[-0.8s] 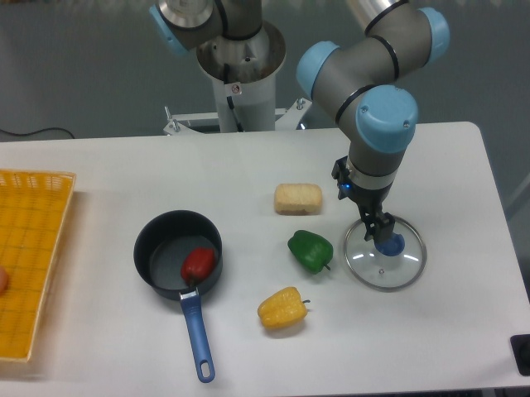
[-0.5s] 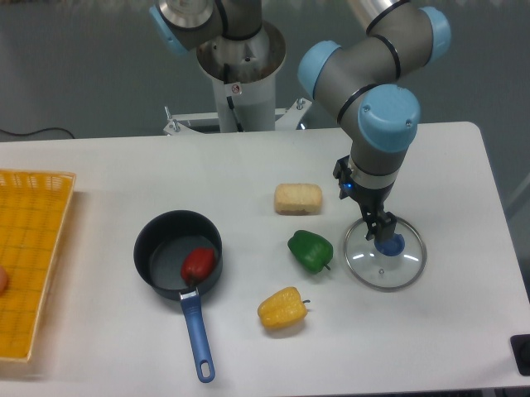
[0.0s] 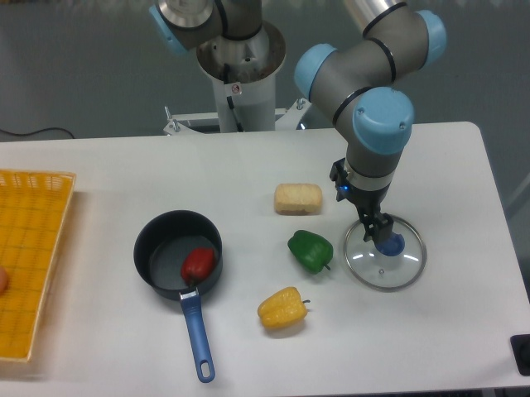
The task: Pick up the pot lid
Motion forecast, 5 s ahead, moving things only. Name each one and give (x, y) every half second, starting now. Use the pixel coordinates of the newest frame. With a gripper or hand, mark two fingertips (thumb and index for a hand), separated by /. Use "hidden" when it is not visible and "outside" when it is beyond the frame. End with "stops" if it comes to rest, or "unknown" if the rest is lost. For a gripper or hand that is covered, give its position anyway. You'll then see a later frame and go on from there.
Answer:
dark saucepan with blue handle: (181, 268) (181, 268) (181, 267) (187, 264) (197, 257) stops
red bell pepper: (198, 265) (198, 265) (199, 264) (204, 262) (215, 258) stops
human hand: outside outside (187, 363)/(218, 337) (180, 356)/(203, 338) outside outside outside outside outside outside outside
gripper: (366, 238)/(341, 201) (388, 232)/(352, 203) (394, 242)/(352, 219) (409, 245)/(368, 223) (411, 252)/(370, 230) (413, 256)/(372, 234) (416, 256)/(375, 234) (412, 256)/(374, 236) (410, 256)/(373, 237) stops

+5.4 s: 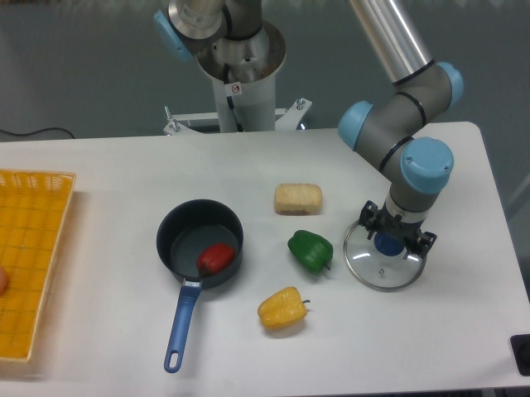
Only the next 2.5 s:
glass pot lid with blue knob: (385, 253) (385, 253) (387, 253) (383, 245) (379, 237) (375, 228)
gripper: (406, 256)/(372, 237) (402, 255)/(374, 240) (403, 254)/(376, 240) (406, 250)/(379, 236) (395, 238)/(368, 223) (392, 228)/(364, 213)

